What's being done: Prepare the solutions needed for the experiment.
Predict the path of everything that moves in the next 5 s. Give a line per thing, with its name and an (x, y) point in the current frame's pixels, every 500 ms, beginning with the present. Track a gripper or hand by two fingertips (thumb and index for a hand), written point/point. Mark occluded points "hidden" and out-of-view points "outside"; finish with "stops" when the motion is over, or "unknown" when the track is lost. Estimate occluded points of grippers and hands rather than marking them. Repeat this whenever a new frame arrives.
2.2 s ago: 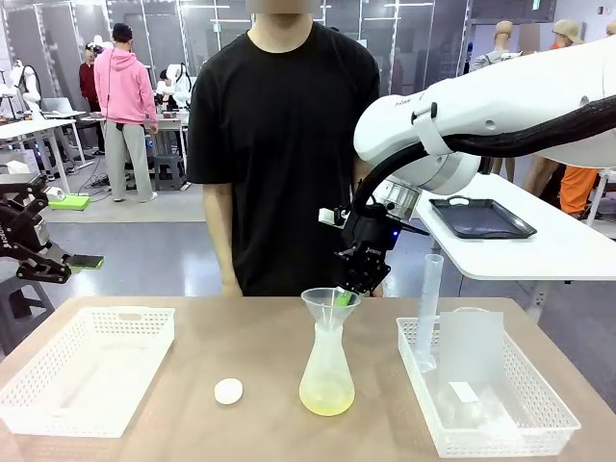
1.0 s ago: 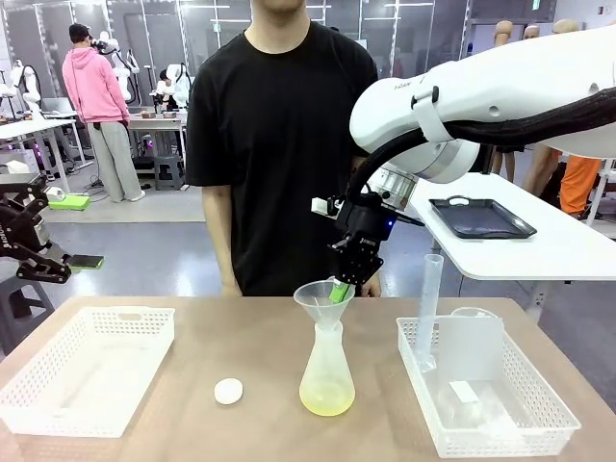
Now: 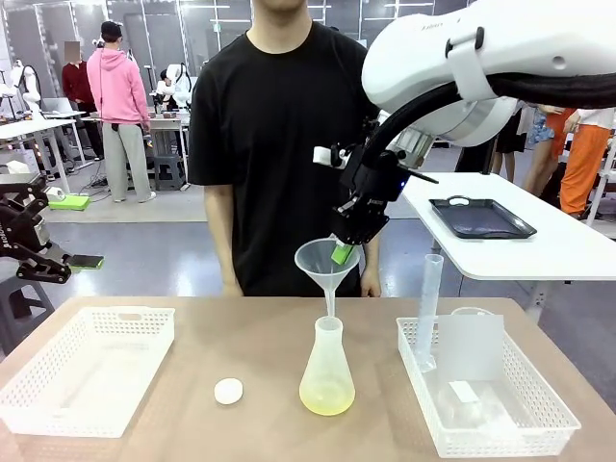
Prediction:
clear plastic funnel: (327, 270) (371, 266) (415, 261) (458, 257) (464, 278) (469, 299) (475, 320) (473, 357) (470, 364) (475, 373) (475, 373)
conical flask with yellow liquid: (327, 372) (327, 372) (327, 372) (327, 372) (322, 351) (318, 330) (313, 309) (308, 283) (305, 281) (306, 284) (299, 275)
white screw cap: (228, 391) (228, 391) (228, 391) (228, 391) (228, 391) (228, 391) (228, 391) (228, 391) (228, 391) (287, 228) (294, 233)
hand on the left: (243, 302)/(238, 316) (248, 288)/(245, 300) (254, 274)/(252, 284) (260, 260)/(260, 268) (272, 261)/(277, 276) (284, 262)/(293, 284) (296, 263)/(310, 293) (300, 246)/(313, 264) (252, 369)/(227, 400) (280, 220)/(287, 237) (295, 224)/(293, 237)
hand on the right: (364, 295)/(372, 302) (365, 295)/(372, 302) (366, 295)/(373, 301) (368, 295)/(374, 300) (365, 285)/(369, 290) (362, 275)/(363, 280) (359, 265)/(357, 270) (319, 247)/(316, 267) (314, 241)/(312, 264) (314, 244)/(311, 267) (304, 237)/(297, 256)
robot's right gripper: (340, 256)/(339, 256) (348, 236)/(347, 237) (386, 235)/(384, 235) (472, 253)/(470, 252) (506, 265)/(504, 265) (503, 269)/(500, 268) (496, 321)/(494, 320) (496, 346)/(494, 346) (494, 353)/(487, 351) (498, 350)/(478, 343) (500, 351)/(477, 343)

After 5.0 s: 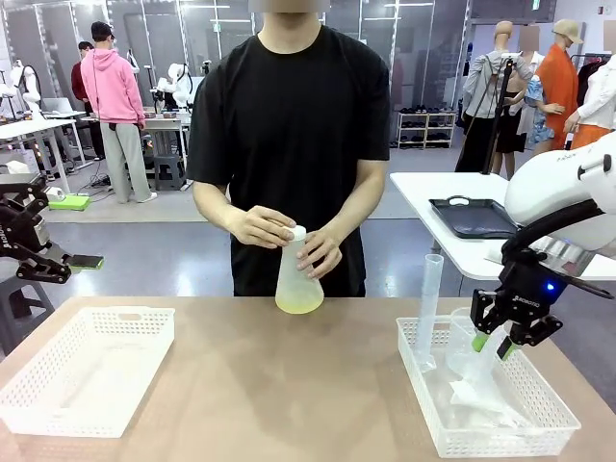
conical flask with yellow liquid: (299, 275) (301, 271) (300, 267) (303, 267) (303, 272) (286, 348) (282, 372) stops
white screw cap: (294, 233) (297, 229) (294, 228) (295, 228) (294, 234) (287, 301) (280, 327) stops
hand on the left: (295, 224)/(293, 237) (295, 221)/(292, 233) (298, 216)/(284, 224) (287, 211)/(285, 227) (295, 224)/(294, 244) (293, 292)/(285, 315) (295, 312)/(258, 332) (277, 293)/(265, 304) (292, 282)/(295, 290) (363, 299)/(370, 310) (459, 367)/(472, 387)
hand on the right: (304, 237)/(297, 256) (307, 233)/(301, 251) (306, 231)/(300, 249) (307, 230)/(304, 244) (306, 234)/(307, 240) (365, 275)/(367, 281) (357, 272)/(360, 279) (354, 272)/(357, 280) (363, 268)/(362, 275) (388, 264)/(381, 268) (416, 287)/(411, 293)
robot's left gripper: (89, 207)/(102, 260) (89, 207)/(102, 260) (89, 207)/(102, 260) (89, 207)/(102, 260) (89, 207)/(102, 260) (89, 207)/(102, 260) (89, 207)/(102, 260) (89, 207)/(102, 260) (89, 207)/(102, 260) (91, 208)/(104, 260) (157, 222)/(163, 248)
robot's right gripper: (500, 351)/(477, 343) (500, 351)/(477, 343) (499, 347)/(476, 339) (482, 257)/(461, 245) (461, 225)/(448, 206) (460, 232)/(449, 183) (460, 233)/(454, 174) stops

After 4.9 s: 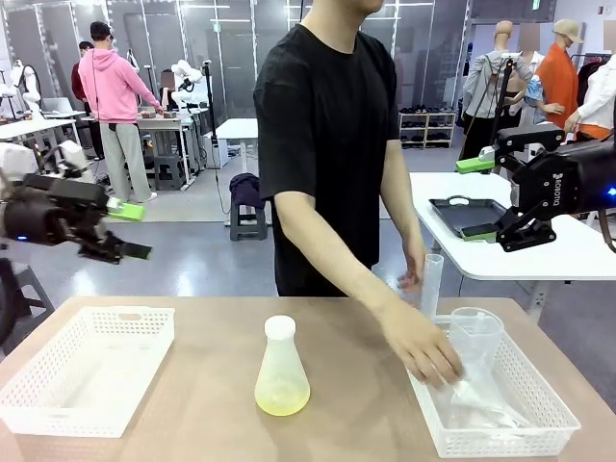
clear plastic funnel: (475, 373) (475, 373) (477, 307) (479, 261) (479, 228) (480, 203) stops
white perforated basket: (485, 388) (485, 388) (482, 314) (480, 263) (480, 229) (479, 203) (479, 207) stops
translucent graduated cylinder: (427, 314) (427, 314) (435, 255) (442, 218) (448, 196) (454, 179) stops
clear plastic beaker: (474, 343) (474, 343) (474, 282) (474, 242) (475, 214) (477, 193) stops
hand on the left: (449, 354)/(462, 373) (500, 421)/(514, 442) (485, 324)/(492, 337) (480, 265)/(484, 275) (483, 231)/(485, 241) (486, 205)/(487, 215) (490, 208)/(491, 219) stops
hand on the right: (409, 280)/(401, 287) (443, 313)/(449, 319) (448, 263)/(455, 269) (453, 229)/(460, 235) (457, 206)/(464, 211) (460, 188)/(466, 193) (457, 192)/(464, 197) (452, 193)/(459, 197) (452, 193)/(459, 197) (454, 193)/(461, 197) (457, 191)/(463, 196)
robot's left gripper: (142, 215)/(149, 250) (181, 250)/(186, 255) (179, 242)/(183, 249) (194, 245)/(207, 230) (194, 245)/(209, 229) (210, 259)/(227, 240) (212, 266)/(231, 244) (222, 277)/(243, 253) (225, 316)/(254, 290) (224, 315)/(253, 289) (231, 330)/(259, 304)

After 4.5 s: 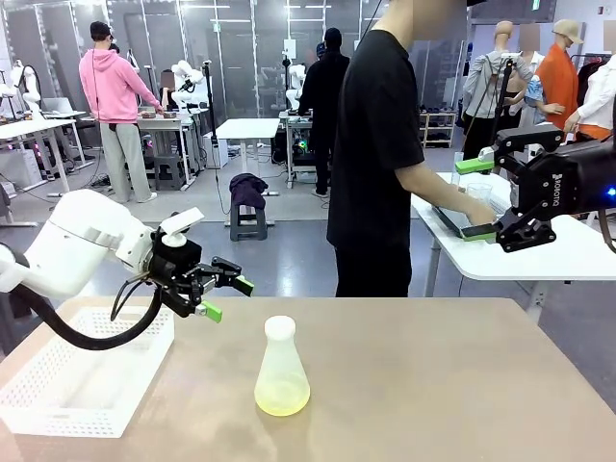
conical flask with yellow liquid: (282, 372) (282, 372) (282, 372) (282, 372) (282, 372) (282, 372) (282, 372) (281, 371) (273, 368) (262, 357) (214, 328)
white screw cap: (280, 327) (280, 327) (280, 327) (280, 327) (280, 327) (280, 327) (280, 327) (279, 327) (275, 323) (265, 313) (213, 282)
robot's left gripper: (224, 315)/(253, 289) (231, 330)/(259, 304) (260, 351)/(286, 324) (267, 359)/(296, 334) (269, 357)/(299, 332) (275, 360)/(308, 336) (282, 362)/(311, 340) (294, 355)/(306, 346) (297, 351)/(302, 347) (283, 341)/(292, 335) (228, 312)/(239, 306)

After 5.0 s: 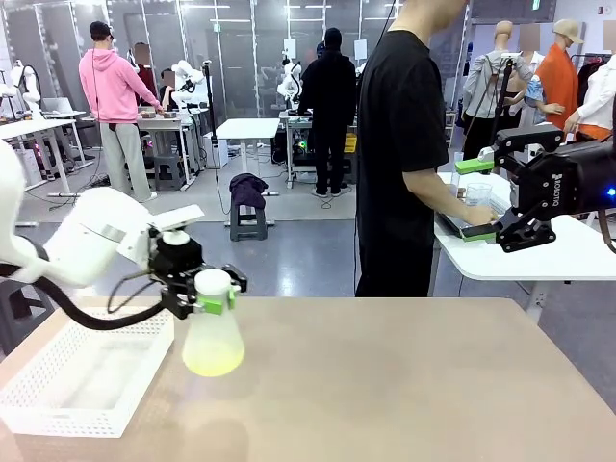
conical flask with yellow liquid: (214, 328) (170, 320) (126, 312) (83, 303) (91, 313) (100, 335) (105, 348) (105, 352) stops
white screw cap: (213, 282) (160, 275) (108, 269) (56, 262) (67, 274) (81, 296) (90, 308) (92, 312) stops
robot's left gripper: (228, 312)/(239, 306) (158, 296)/(168, 288) (79, 302)/(88, 292) (90, 284)/(97, 275) (98, 293)/(105, 284) (109, 316)/(116, 308) (118, 330)/(123, 323) (116, 334)/(125, 323) (105, 346)/(123, 326) stops

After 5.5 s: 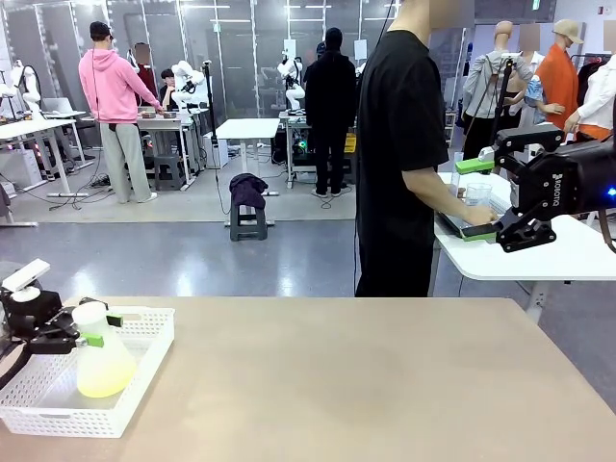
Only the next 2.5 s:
robot's left gripper: (101, 346)/(120, 325) (70, 345)/(95, 317) (33, 337)/(62, 307) outside/(30, 297) outside/(25, 276) (3, 246)/(32, 280)

